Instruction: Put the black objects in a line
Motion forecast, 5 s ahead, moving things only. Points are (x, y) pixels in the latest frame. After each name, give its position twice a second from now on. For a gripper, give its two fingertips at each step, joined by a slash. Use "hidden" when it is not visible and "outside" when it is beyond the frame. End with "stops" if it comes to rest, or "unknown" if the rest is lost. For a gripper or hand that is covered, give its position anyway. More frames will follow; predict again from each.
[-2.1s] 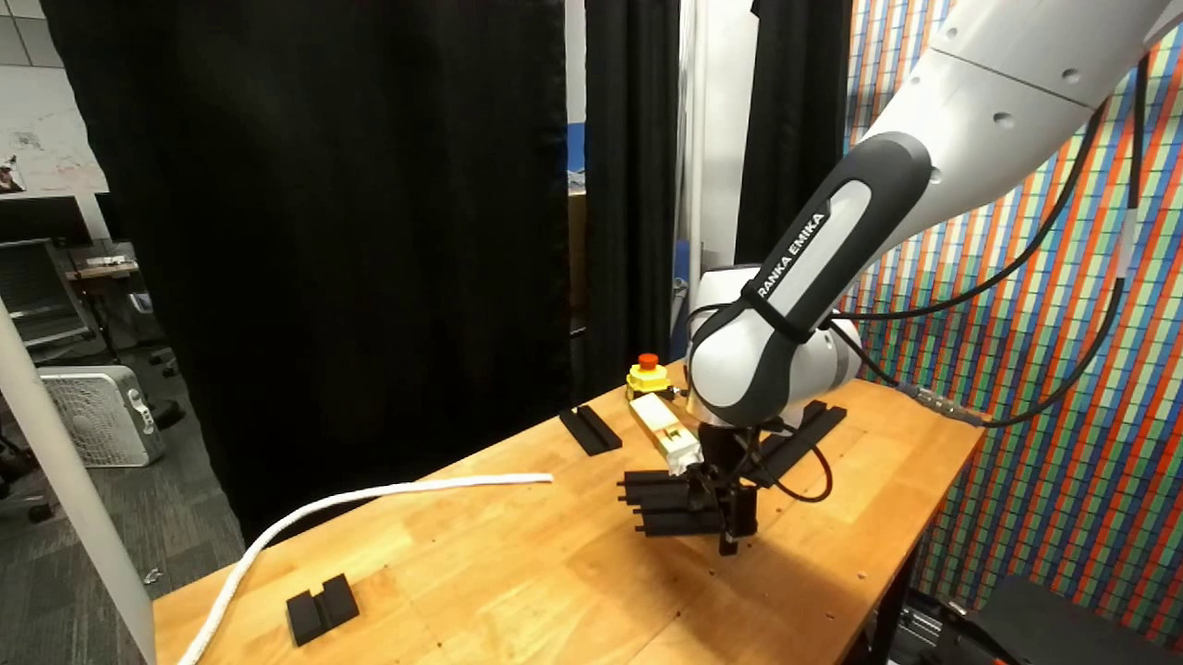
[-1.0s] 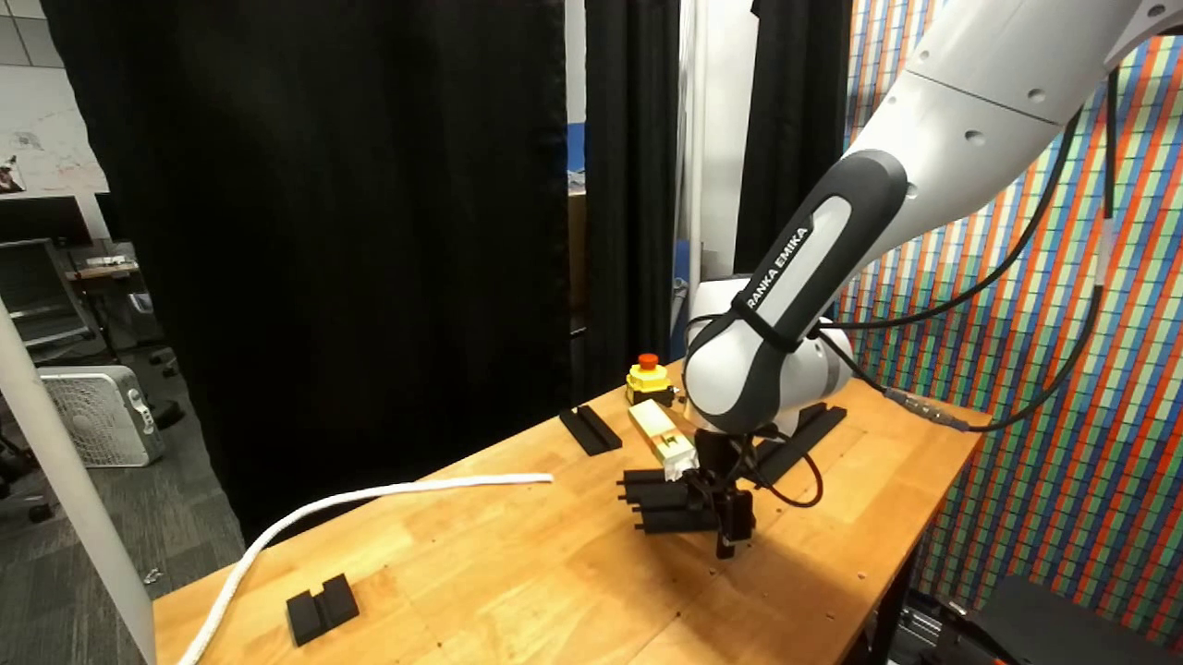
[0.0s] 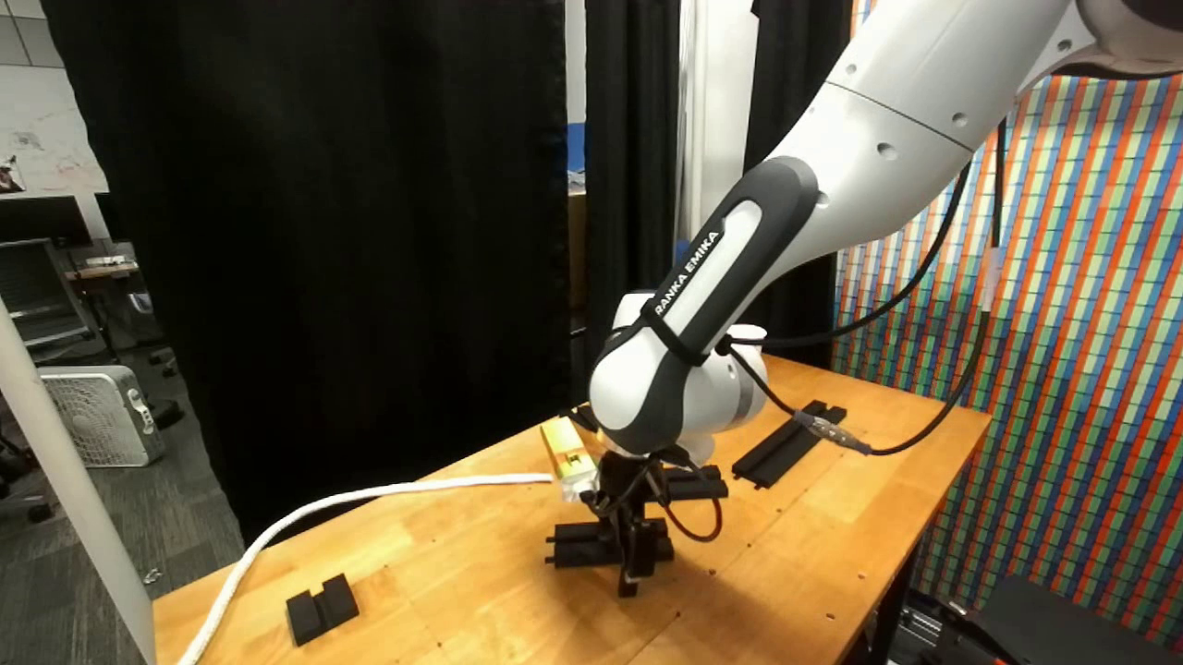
black grooved track piece: (610, 543) (582, 546) stops
gripper: (627, 593)/(605, 547) (594, 594)/(574, 547) (599, 546)/(575, 503) (637, 489)/(610, 451) (675, 472)/(651, 437) (689, 483)/(667, 449) (690, 481)/(667, 447) (682, 472)/(660, 439) (678, 477)/(655, 444) stops

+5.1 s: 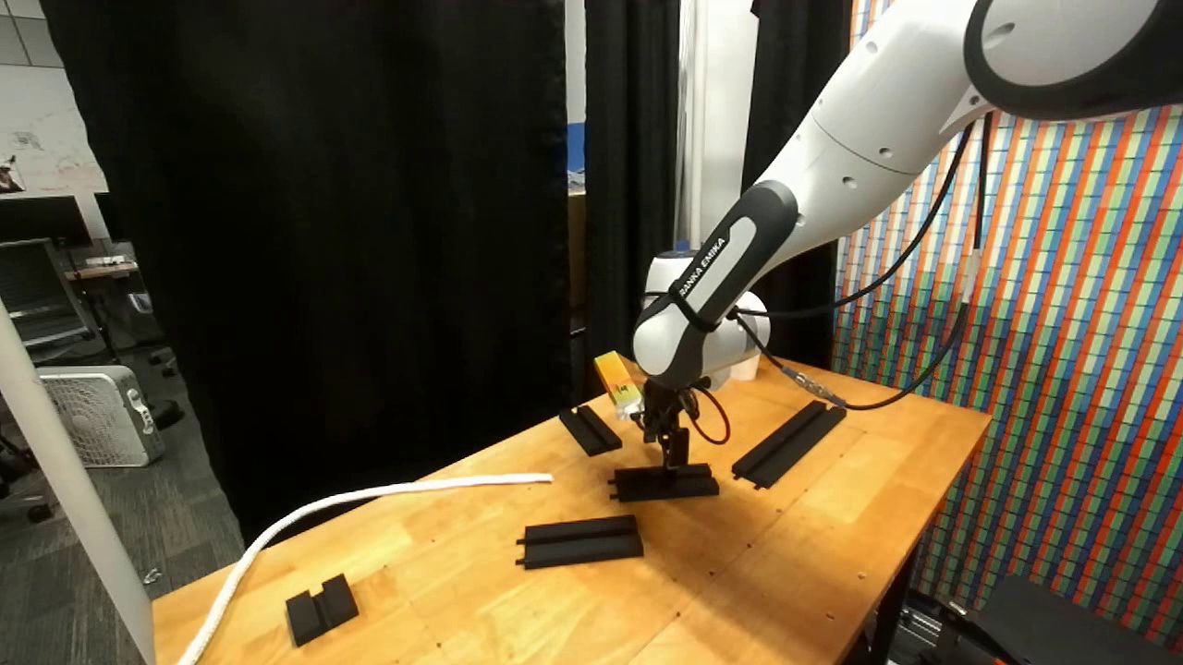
black grooved track piece: (664, 482) (660, 486) (653, 493) (654, 493) (664, 490) (677, 492) (694, 506) (715, 517) stops
gripper: (669, 476)/(650, 443) (666, 478)/(650, 446) (658, 490)/(646, 457) (661, 497)/(648, 464) (668, 495)/(651, 463) (682, 494)/(654, 464) (696, 510)/(656, 480) (722, 515)/(670, 491) (724, 517)/(668, 495) (719, 515)/(664, 491) (726, 506)/(672, 483)

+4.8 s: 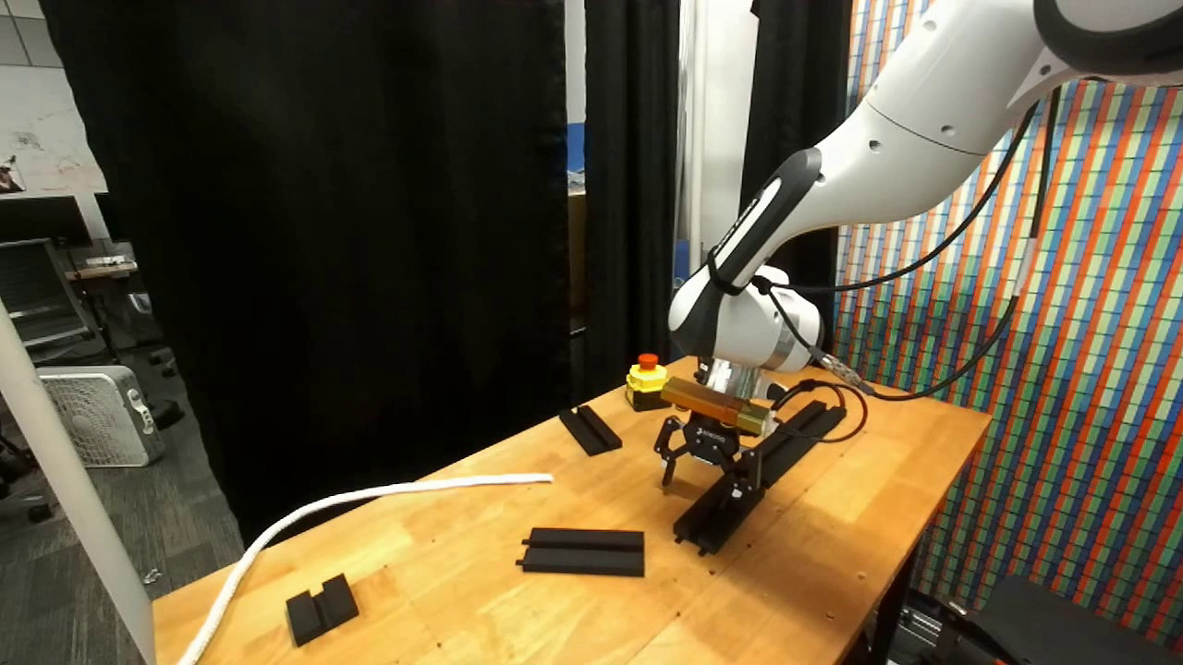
black grooved track piece: (719, 514) (722, 507) (727, 502) (731, 498) (731, 494) (728, 490) (731, 486) (735, 484) (738, 482) stops
long black grooved track piece: (791, 443) (791, 442) (794, 439) (797, 437) (799, 436) (800, 434) (802, 433) (805, 431) stops
gripper: (724, 510)/(670, 487) (725, 501)/(672, 478) (726, 498)/(675, 474) (733, 494)/(683, 469) (732, 489)/(687, 462) (730, 486)/(689, 457) (732, 483)/(691, 454) (737, 481)/(697, 452) (739, 480)/(696, 452) stops

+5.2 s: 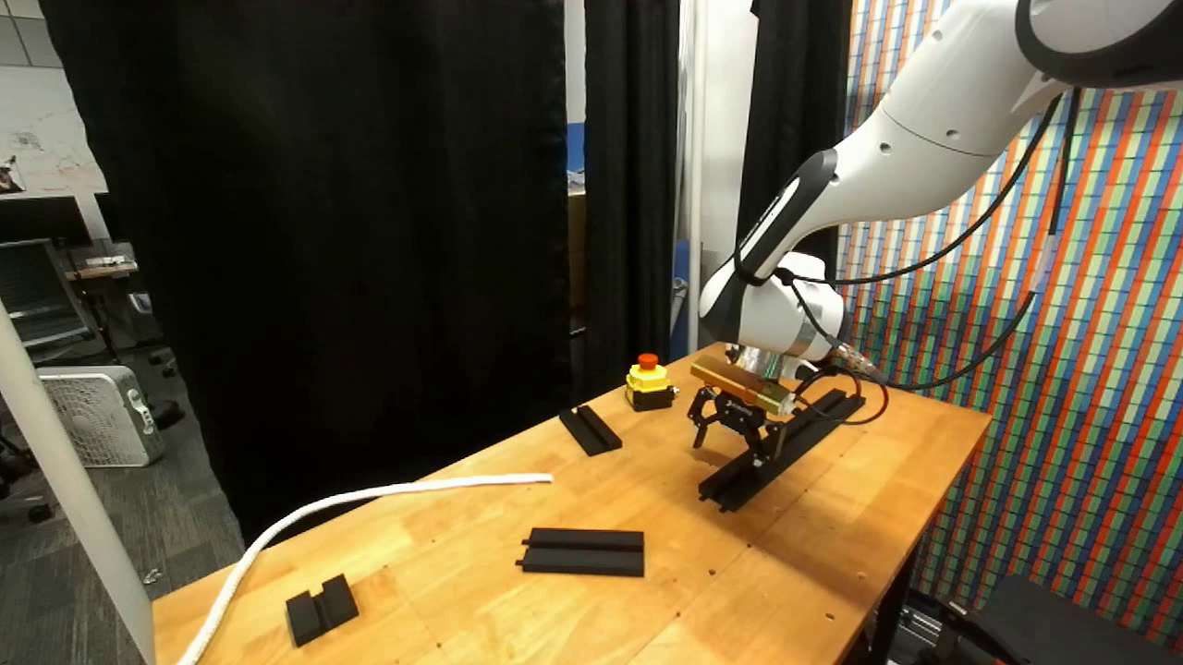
black grooved track piece: (582, 552) (582, 552) (582, 552) (582, 552) (582, 552) (582, 552) (582, 552) (582, 552) (582, 552) (584, 546) (604, 542)
gripper: (747, 475)/(700, 450) (744, 470)/(697, 444) (732, 458)/(683, 434) (659, 474)/(611, 445) (576, 526)/(546, 485) (549, 566)/(538, 518) (563, 568)/(558, 518) (574, 570)/(569, 520) (580, 570)/(576, 522) (584, 566)/(581, 529) (603, 562)/(591, 528)

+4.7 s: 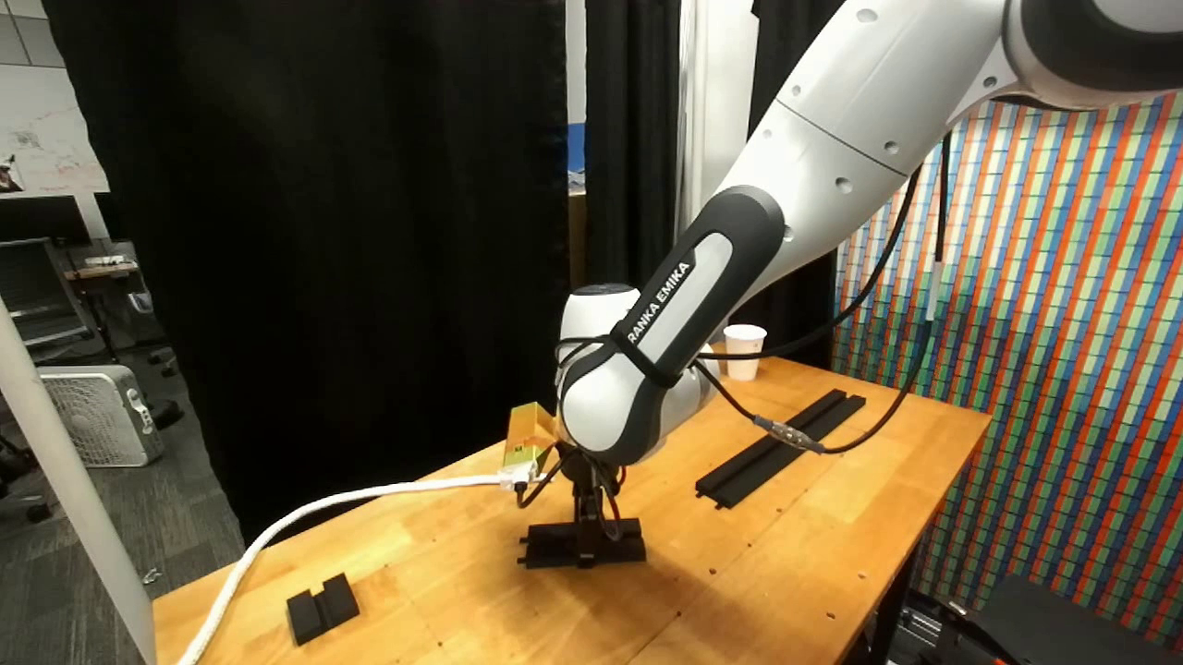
black grooved track piece: (584, 543) (615, 541) (664, 543) (668, 537) (671, 532) (673, 527) (669, 521) (667, 521) (675, 517) stops
gripper: (585, 564)/(582, 529) (623, 562)/(605, 528) (680, 559)/(648, 530) (689, 551)/(651, 526) (692, 548)/(653, 524) (692, 541)/(653, 518) (687, 533)/(649, 511) (686, 535)/(648, 511) (693, 532)/(657, 509) stops

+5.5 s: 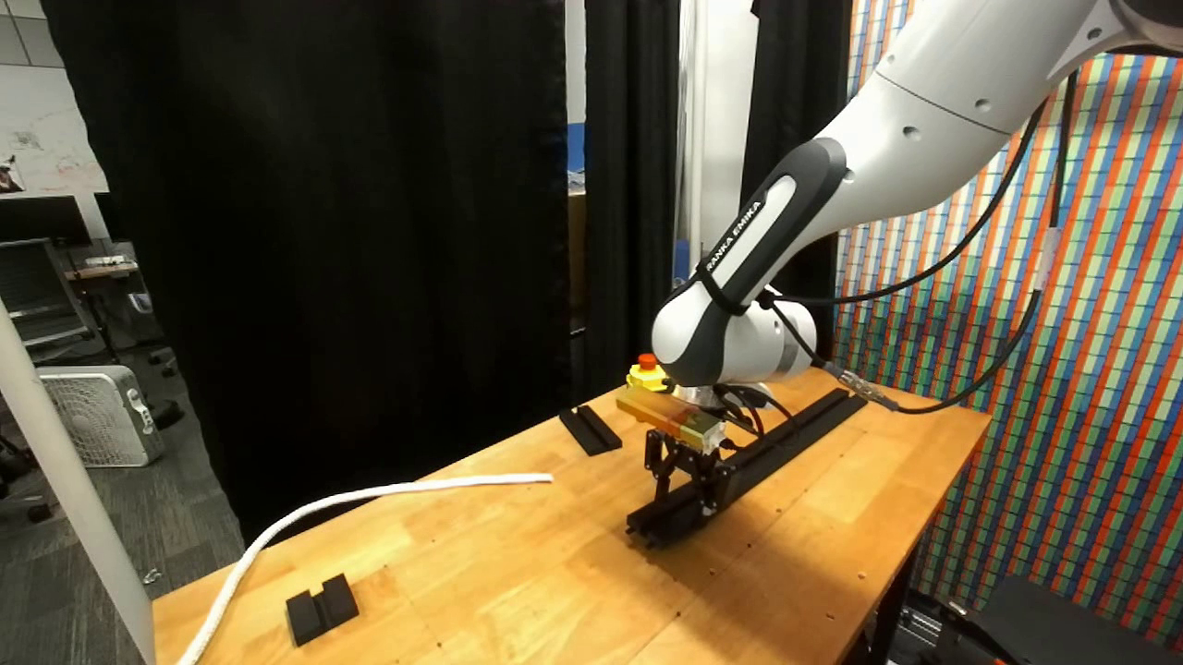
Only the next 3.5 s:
gripper: (699, 526)/(663, 504) (697, 523)/(662, 502) (696, 521)/(660, 500) (698, 518)/(662, 496) (706, 518)/(660, 490) (700, 492)/(651, 465) (756, 444)/(685, 427) (910, 391)/(819, 396)

